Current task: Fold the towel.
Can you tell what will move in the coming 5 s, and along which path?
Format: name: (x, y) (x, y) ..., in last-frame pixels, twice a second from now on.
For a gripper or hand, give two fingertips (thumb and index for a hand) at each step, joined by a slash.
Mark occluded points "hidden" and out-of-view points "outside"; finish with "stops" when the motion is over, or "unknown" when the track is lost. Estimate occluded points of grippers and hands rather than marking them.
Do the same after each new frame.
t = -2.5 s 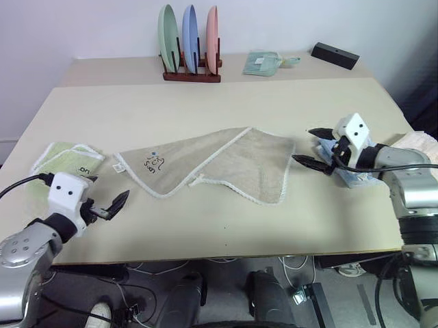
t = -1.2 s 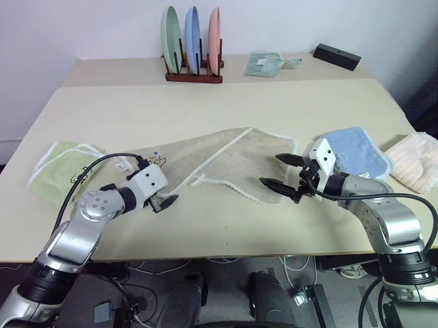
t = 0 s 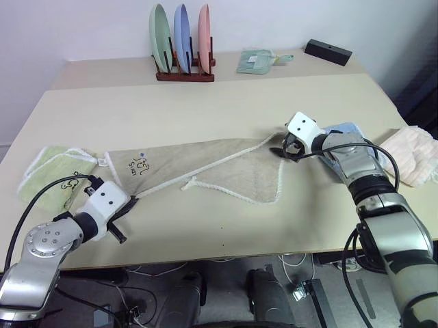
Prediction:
beige towel with white trim: (201, 167) (201, 154) (202, 136) (202, 119) (204, 173) (202, 167) (201, 164) (201, 164) (201, 164) (201, 164) (211, 162)
left gripper: (138, 199)/(136, 197) (128, 184)/(125, 181) (116, 162)/(113, 159) (103, 140)/(101, 137) (109, 195)/(106, 192) (115, 167)/(113, 165) (120, 157)/(114, 154) (120, 150)/(95, 145) (164, 161)/(137, 141) (213, 196)/(194, 170) (221, 205)/(204, 177)
right gripper: (269, 149)/(282, 135) (277, 136)/(285, 126) (286, 122)/(292, 115) (296, 108)/(298, 104) (300, 176)/(303, 171) (287, 148)/(291, 143) (286, 141)/(290, 134) (291, 133)/(301, 116) (285, 160)/(302, 141) (272, 166)/(273, 159) (291, 160)/(290, 156)

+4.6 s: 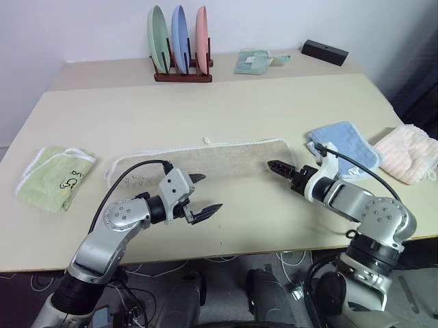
beige towel with white trim: (201, 164) (219, 162) (230, 162) (209, 168) (209, 168) (209, 168) (209, 168) (214, 167) (195, 165) (188, 164) (200, 167)
left gripper: (223, 204)/(206, 176) (221, 204)/(204, 177) (223, 203)/(205, 176) (221, 201)/(203, 175) (215, 195)/(194, 172) (194, 193)/(169, 178) (178, 195)/(152, 198) (165, 169)/(163, 163) (136, 153)/(134, 149) (159, 150)/(157, 147) (227, 172)/(225, 170)
right gripper: (269, 167)/(268, 162) (300, 157)/(299, 153) (288, 158)/(289, 154) (235, 171)/(240, 164) (241, 159)/(248, 146) (230, 167)/(233, 164) (224, 154)/(237, 126) (214, 165)/(225, 131) (220, 171)/(231, 138) (226, 177)/(238, 147) (230, 181)/(242, 153)
human hand: outside outside outside outside outside outside (426, 94)/(420, 96) (428, 98)/(422, 100) (433, 106)/(428, 107) (435, 109)/(430, 110) (436, 108)/(432, 108)

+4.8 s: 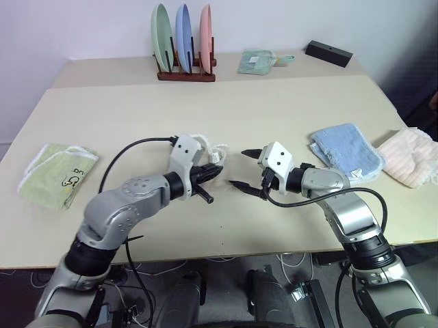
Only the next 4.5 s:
beige towel with white trim: (199, 166) (201, 169) (198, 169) (197, 170) (197, 171) (195, 171) (189, 171) (229, 126) (303, 101) (352, 135)
left gripper: (223, 168)/(220, 165) (234, 179)/(231, 176) (232, 170)/(214, 155) (207, 160)/(195, 151) (189, 171)/(185, 166) (162, 173)/(158, 170) (158, 178)/(155, 175) (163, 176)/(159, 173) (179, 173)/(175, 170) (198, 175)/(195, 171)
right gripper: (229, 181)/(241, 152) (232, 182)/(244, 154) (232, 175)/(245, 148) (222, 167)/(230, 153) (209, 170)/(212, 164) (216, 169)/(231, 161) (203, 170)/(209, 166) (244, 127)/(246, 123) (316, 107)/(317, 101) (360, 144)/(361, 138)

